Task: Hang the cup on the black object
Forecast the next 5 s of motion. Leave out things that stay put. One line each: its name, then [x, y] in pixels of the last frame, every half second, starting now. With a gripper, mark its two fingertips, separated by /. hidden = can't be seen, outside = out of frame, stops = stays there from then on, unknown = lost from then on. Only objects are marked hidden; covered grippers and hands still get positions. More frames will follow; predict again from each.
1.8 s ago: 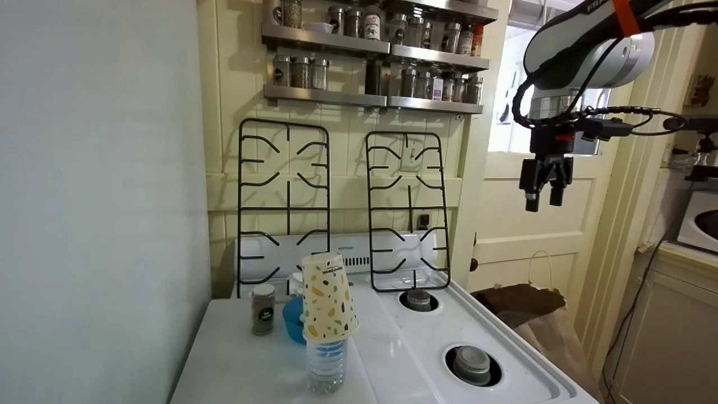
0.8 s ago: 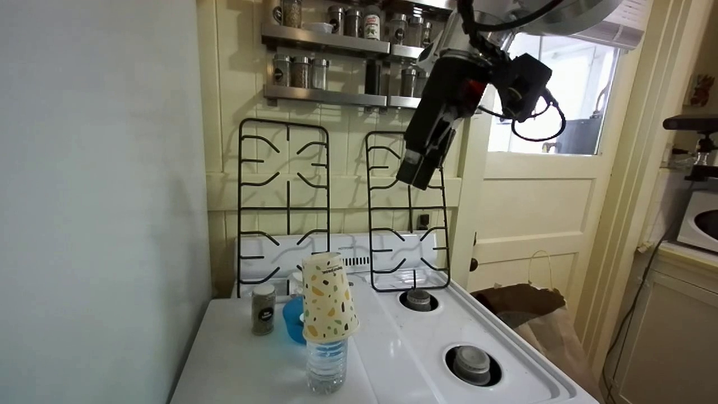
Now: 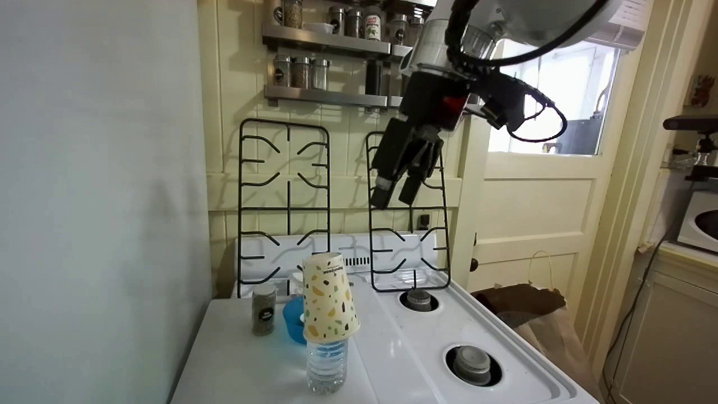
patterned paper cup: [329, 297] [329, 297] [329, 297] [329, 297] [329, 297] [328, 298] [326, 284] [335, 251] [354, 205] [386, 175] [411, 174]
gripper: [405, 202]/[380, 207] [401, 229]/[363, 242] [383, 228]/[340, 238] [366, 243]/[318, 255] [356, 254]/[308, 270] [345, 260]/[300, 275] [336, 259]/[305, 269] [344, 218]/[312, 226] [363, 181]/[332, 184] [407, 152]/[378, 146] [444, 165]/[421, 154]

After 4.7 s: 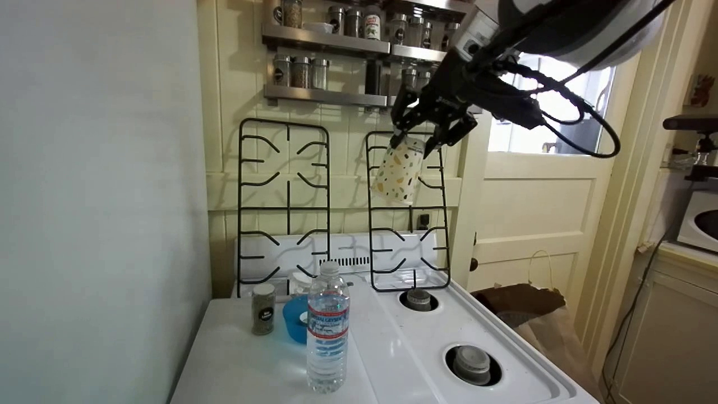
patterned paper cup: [399, 171] [416, 176] [441, 183] [456, 181] [453, 177] [446, 173] [441, 172] [439, 176] [435, 176] [429, 174] [424, 172]
gripper: [421, 156]/[395, 147] [444, 165]/[421, 154] [458, 171]/[434, 162] [482, 175]/[460, 166] [462, 166]/[441, 156] [457, 163]/[437, 153] [461, 165]/[441, 154] [454, 167]/[434, 157] [457, 168]/[437, 159] [453, 164]/[434, 155] [440, 164]/[421, 155]

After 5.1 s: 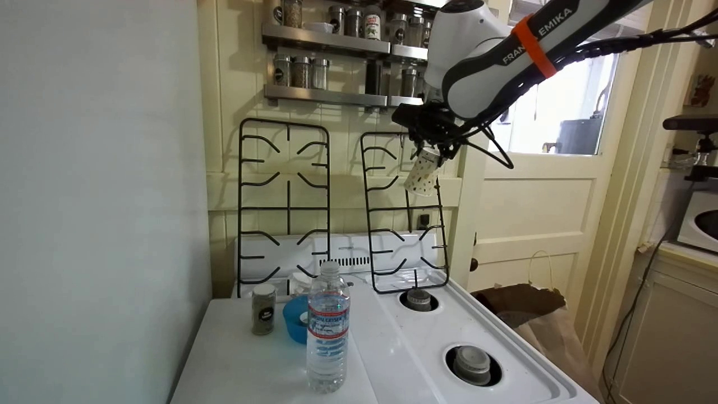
patterned paper cup: [423, 172] [425, 181] [423, 190] [424, 190] [434, 173] [432, 169] [425, 171] [418, 173] [417, 182] [417, 193] [417, 192]
gripper: [440, 164]/[421, 155] [444, 173]/[425, 164] [439, 180]/[419, 173] [438, 180]/[417, 175] [452, 160]/[431, 154] [447, 154]/[426, 148] [438, 162]/[417, 156] [432, 163]/[412, 157] [431, 170]/[410, 166] [431, 178]/[410, 177] [428, 181]/[407, 182]

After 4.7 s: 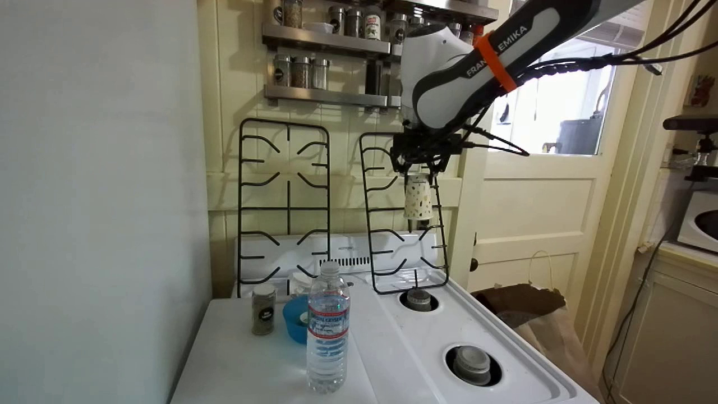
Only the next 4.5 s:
patterned paper cup: [417, 198] [416, 188] [415, 178] [429, 164] [436, 167] [429, 169] [422, 170] [416, 173] [412, 182] [409, 191]
gripper: [430, 182]/[408, 182] [431, 169]/[410, 170] [426, 163]/[407, 165] [442, 147]/[424, 149] [447, 152]/[430, 154] [439, 152]/[421, 153] [428, 153]/[410, 154] [427, 161]/[409, 162] [431, 164]/[403, 166] [438, 141]/[409, 142]

